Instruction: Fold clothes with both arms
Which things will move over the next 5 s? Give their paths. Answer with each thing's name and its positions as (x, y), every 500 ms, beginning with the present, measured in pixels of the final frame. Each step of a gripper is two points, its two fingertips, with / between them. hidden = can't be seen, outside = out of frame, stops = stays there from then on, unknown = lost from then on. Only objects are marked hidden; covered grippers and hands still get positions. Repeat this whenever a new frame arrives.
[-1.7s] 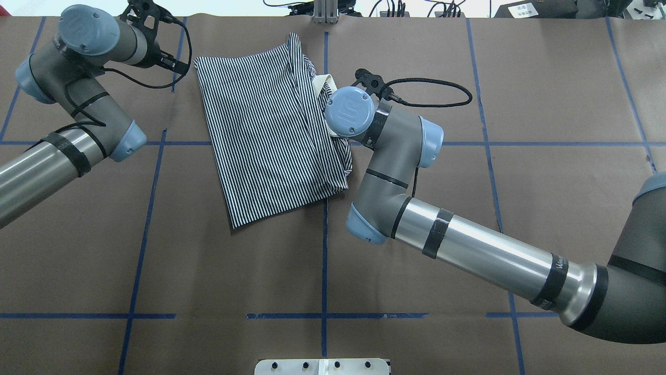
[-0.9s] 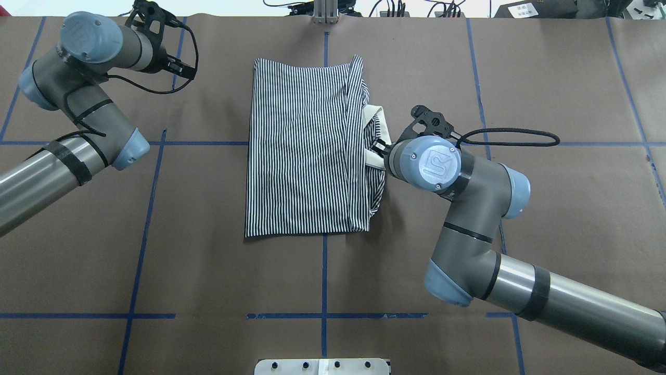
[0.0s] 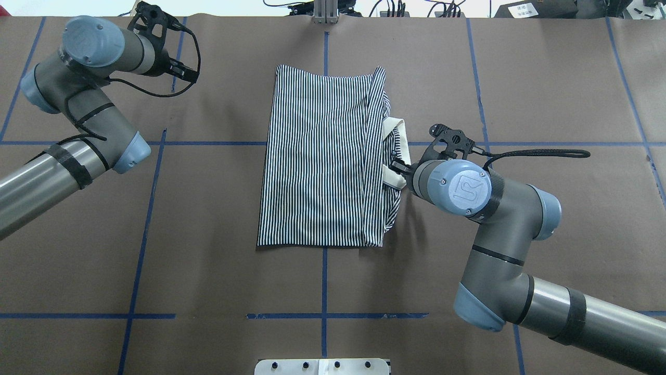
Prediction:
robot's right gripper: (405, 172)/(414, 176) (397, 172)/(435, 183) (370, 201)/(408, 203) (360, 235)/(390, 224) (361, 249)/(380, 237) (368, 241)/(374, 237) (364, 239)/(374, 232) (361, 236)/(369, 230) (361, 237)/(370, 231) (367, 235)/(368, 234) (381, 222)/(381, 222)

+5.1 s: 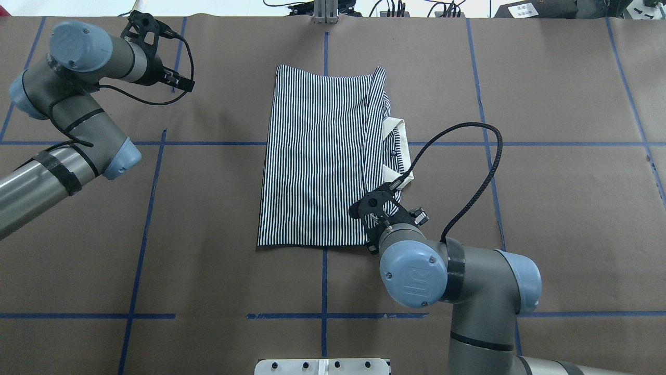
striped shirt with white collar: (328, 158) (340, 162) stops
robot's left gripper: (160, 70)/(191, 85) (161, 70)/(192, 85) (162, 70)/(194, 85) (172, 85)/(203, 96) (213, 148)/(245, 147) (257, 201)/(274, 195) (266, 225)/(284, 219) (270, 236)/(288, 231) (270, 240)/(288, 234) (273, 241)/(288, 237) (281, 240)/(282, 239)
robot's right gripper: (392, 222)/(392, 222) (422, 238)/(422, 238) (407, 246)/(432, 238) (390, 227)/(430, 223) (404, 208)/(440, 216) (419, 193)/(453, 205) (421, 192)/(455, 204) stops

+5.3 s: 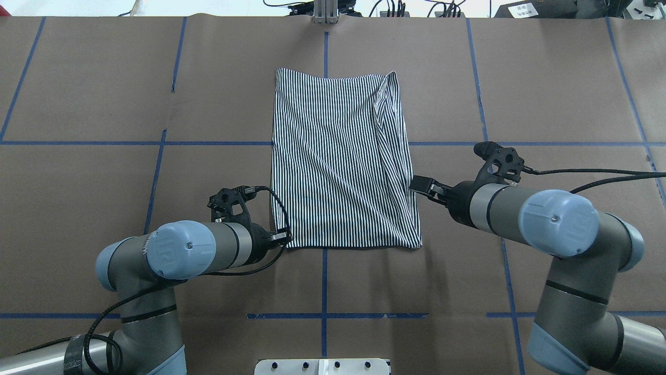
striped shirt with white collar: (341, 162) (341, 162) (341, 162) (341, 162) (341, 162) (341, 162) (341, 162) (341, 162) (337, 166) (333, 191) (334, 200)
robot's left gripper: (283, 240)/(283, 239) (285, 239)/(286, 239) (287, 238)/(288, 238) (287, 238)/(288, 238) (287, 238)/(288, 238) (287, 238)/(288, 238) (288, 239)/(289, 238) (288, 239)/(289, 238) (288, 240)/(289, 239) (279, 250)/(280, 250) (272, 256)/(274, 256)
robot's right gripper: (411, 186)/(444, 202) (385, 194)/(413, 212) (388, 209)/(414, 227) (377, 223)/(403, 241) (371, 219)/(396, 238) (374, 217)/(397, 235) (374, 218)/(391, 232) (380, 223)/(382, 224) (374, 219)/(376, 220) (374, 234)/(376, 236) (378, 249)/(379, 250)

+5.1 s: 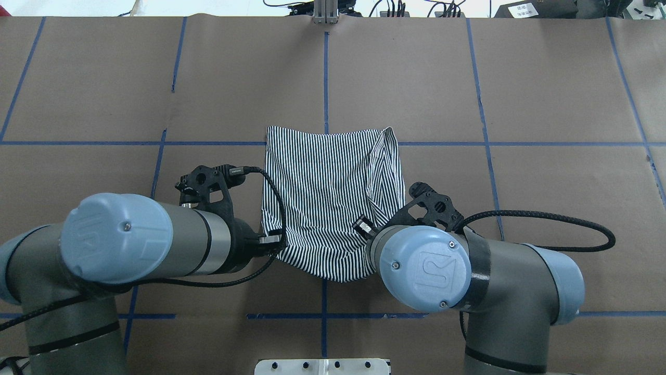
striped shirt with white collar: (334, 201) (333, 192) (332, 180) (330, 175) (331, 172) (331, 171) (331, 171) (331, 171) (331, 171) (336, 164) (341, 157)
robot's left gripper: (273, 249)/(274, 248) (268, 195)/(270, 194) (272, 153)/(273, 153) (273, 140)/(274, 140) (271, 142)/(272, 142) (249, 127)/(275, 129) (222, 110)/(257, 117) stops
robot's right gripper: (378, 243)/(379, 245) (375, 208)/(377, 209) (363, 175)/(364, 177) (361, 149)/(362, 150) (362, 143)/(364, 144) (357, 130)/(372, 142) (340, 130)/(372, 149) (336, 172)/(371, 181) (341, 177)/(377, 181) (346, 157)/(382, 162) (362, 136)/(396, 140)

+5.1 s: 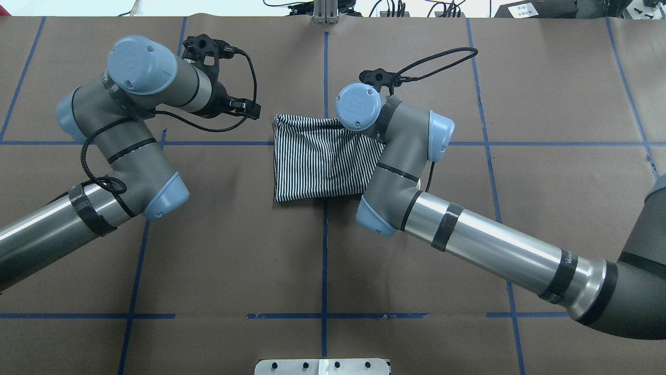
striped shirt with white collar: (342, 155) (350, 144) stops
robot's left gripper: (220, 109)/(255, 116) (221, 111)/(256, 117) (223, 113)/(258, 118) (194, 123)/(232, 133) (86, 104)/(127, 128) outside outside outside outside outside outside
robot's right gripper: (368, 126)/(402, 130) (377, 91)/(412, 96) (380, 81)/(416, 87) (431, 92)/(472, 94) (574, 125)/(620, 118) outside outside outside outside outside outside

